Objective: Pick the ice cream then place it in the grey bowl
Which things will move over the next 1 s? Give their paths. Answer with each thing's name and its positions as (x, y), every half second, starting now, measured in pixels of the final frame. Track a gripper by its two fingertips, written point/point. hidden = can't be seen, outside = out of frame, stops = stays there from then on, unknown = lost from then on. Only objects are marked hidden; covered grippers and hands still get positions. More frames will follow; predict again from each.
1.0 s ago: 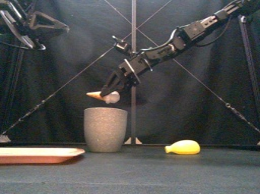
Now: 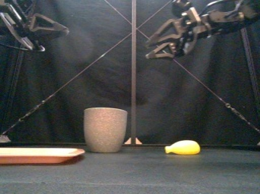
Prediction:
right gripper: (147, 57)/(147, 44) (197, 32)/(210, 12) (199, 29)/(213, 10)

